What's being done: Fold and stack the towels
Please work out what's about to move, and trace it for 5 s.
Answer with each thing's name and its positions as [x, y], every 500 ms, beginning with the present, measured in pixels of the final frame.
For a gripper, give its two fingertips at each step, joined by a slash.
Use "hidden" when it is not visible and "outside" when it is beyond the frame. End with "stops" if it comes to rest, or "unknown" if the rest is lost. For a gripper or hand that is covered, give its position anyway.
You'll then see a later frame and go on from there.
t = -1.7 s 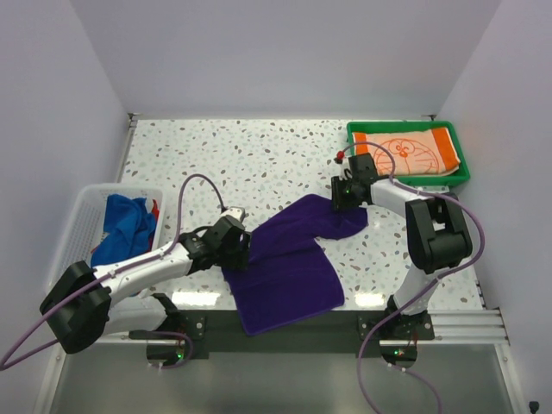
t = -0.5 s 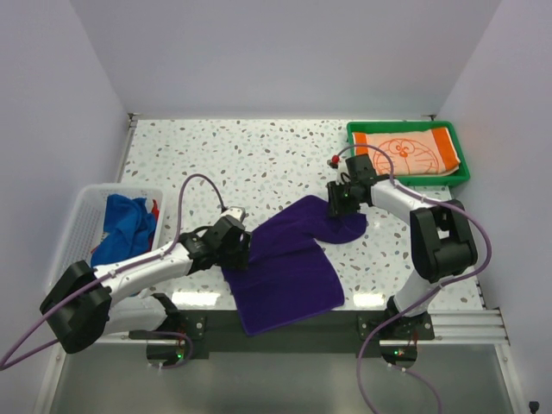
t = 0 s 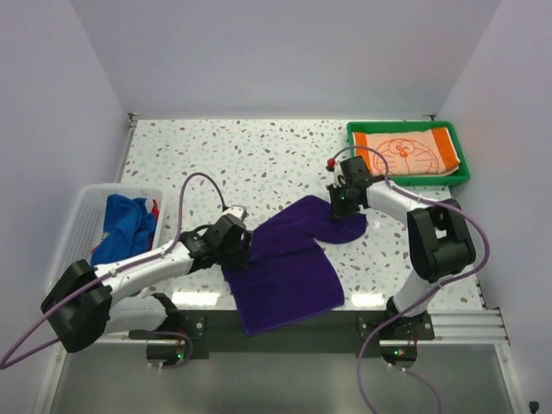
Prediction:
purple towel: [289, 262] [282, 256] [276, 252] [275, 250] [275, 250] [283, 253] [291, 256] stops
robot's left gripper: [225, 255]/[247, 259] [225, 251]/[247, 255] [220, 244]/[243, 246] [217, 225]/[237, 224] [237, 211]/[251, 211] [256, 217]/[269, 219] [272, 229]/[288, 233] [234, 204]/[251, 203] [239, 204]/[255, 203] [253, 200]/[259, 200] [256, 199]/[256, 199]
robot's right gripper: [332, 217]/[332, 217] [299, 173]/[299, 173] [225, 153]/[234, 145] [268, 168]/[275, 164] [293, 214]/[297, 212] [316, 235]/[320, 234] [328, 241]/[337, 240] [303, 184]/[313, 181] [302, 180]/[311, 177] [301, 183]/[306, 181] [309, 181]/[309, 181]

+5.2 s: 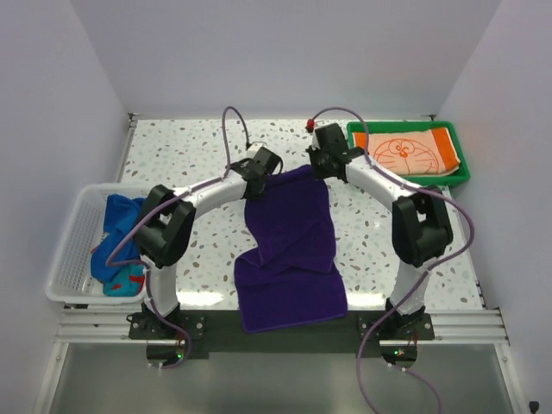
purple towel: [291, 252] [294, 256] [294, 257] [294, 257] [293, 258] [293, 257] [293, 256] [293, 255] [289, 250] [288, 267] [288, 267]
robot's left gripper: [250, 192]/[250, 192] [257, 200]/[277, 202] [252, 205]/[268, 205] [273, 195]/[274, 195] [270, 188]/[276, 190] [262, 187]/[273, 188] [260, 192]/[270, 193] [268, 187]/[268, 187] [249, 153]/[249, 153] [244, 241]/[258, 243] [243, 238]/[259, 236]
robot's right gripper: [316, 173]/[316, 173] [332, 193]/[332, 193] [333, 194]/[333, 194] [332, 194]/[332, 194] [328, 194]/[328, 194] [329, 198]/[329, 198] [329, 198]/[329, 198] [328, 195]/[328, 195] [322, 162]/[322, 162] [327, 233]/[336, 232] [309, 222]/[317, 219]

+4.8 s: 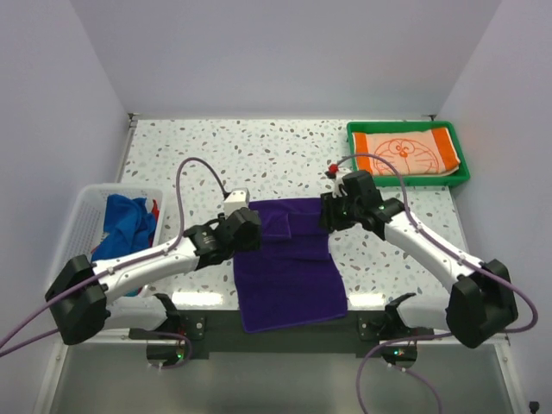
robot's left gripper: [241, 237]/[258, 236] [261, 238]/[277, 233] [266, 238]/[287, 228] [263, 247]/[276, 240] [268, 244]/[273, 242] [266, 245]/[275, 240] [270, 240]/[279, 235] [271, 243]/[277, 240] [269, 241]/[269, 241] [255, 228]/[255, 228] [240, 236]/[240, 236]
robot's right gripper: [318, 225]/[327, 223] [315, 217]/[334, 213] [320, 220]/[342, 215] [321, 221]/[343, 217] [321, 220]/[342, 216] [321, 220]/[342, 216] [321, 220]/[342, 216] [321, 220]/[342, 215] [323, 217]/[338, 214] [315, 210]/[329, 207] [301, 217]/[313, 213]

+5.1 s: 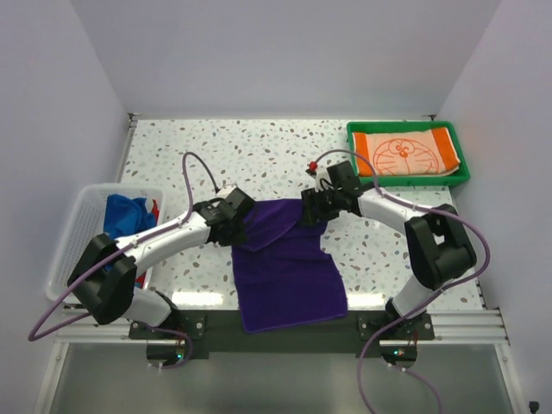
robot's left gripper: [238, 240]/[238, 240] [240, 242]/[240, 242] [241, 226]/[241, 226] [236, 253]/[236, 253] stops
robot's right gripper: [300, 223]/[313, 219] [301, 223]/[312, 219] [304, 191]/[304, 191] [317, 247]/[320, 246] [321, 247]/[334, 247] [297, 244]/[311, 239] [311, 247]/[318, 243] [319, 244]/[321, 243] [324, 249]/[332, 246] [332, 251]/[337, 251] [325, 254]/[331, 255]

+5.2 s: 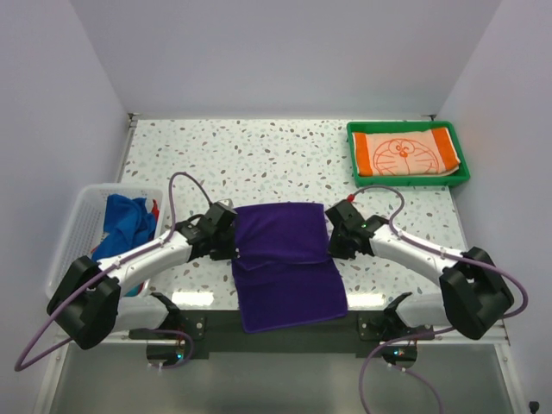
purple towel: [286, 267] [284, 263] [281, 226] [278, 195] [278, 202] [279, 213] stops
robot's left gripper: [236, 255]/[236, 255] [242, 225]/[242, 225] [231, 136]/[231, 136] [226, 108]/[226, 108] [225, 146]/[225, 146] [228, 188]/[229, 188] [227, 198]/[246, 194] [259, 246]/[270, 247] [245, 259]/[254, 261] [230, 267]/[239, 267] [226, 267]/[233, 266]
robot's right gripper: [329, 254]/[330, 254] [327, 216]/[327, 216] [327, 139]/[327, 139] [320, 90]/[320, 90] [320, 130]/[320, 130] [322, 172]/[322, 172] [307, 187]/[317, 188] [311, 241]/[314, 241] [313, 247]/[315, 247] stops

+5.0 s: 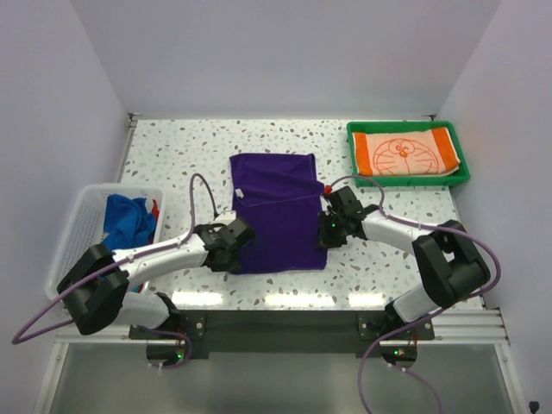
robot's left gripper: [225, 267]/[232, 267] [235, 268]/[237, 267] [234, 270]/[234, 270] [243, 275]/[243, 275] [234, 269]/[240, 266] [248, 260]/[250, 260] [243, 276]/[243, 276] [242, 279]/[242, 279] [236, 269]/[245, 268] [233, 220]/[243, 216] [244, 205]/[250, 202]
robot's right gripper: [316, 247]/[318, 247] [318, 248]/[320, 248] [319, 249]/[322, 249] [323, 250]/[329, 250] [328, 252]/[331, 252] [329, 259]/[331, 259] [331, 267]/[333, 267] [334, 268]/[336, 268] [331, 248]/[338, 248] [332, 203]/[342, 205] [326, 191]/[336, 194]

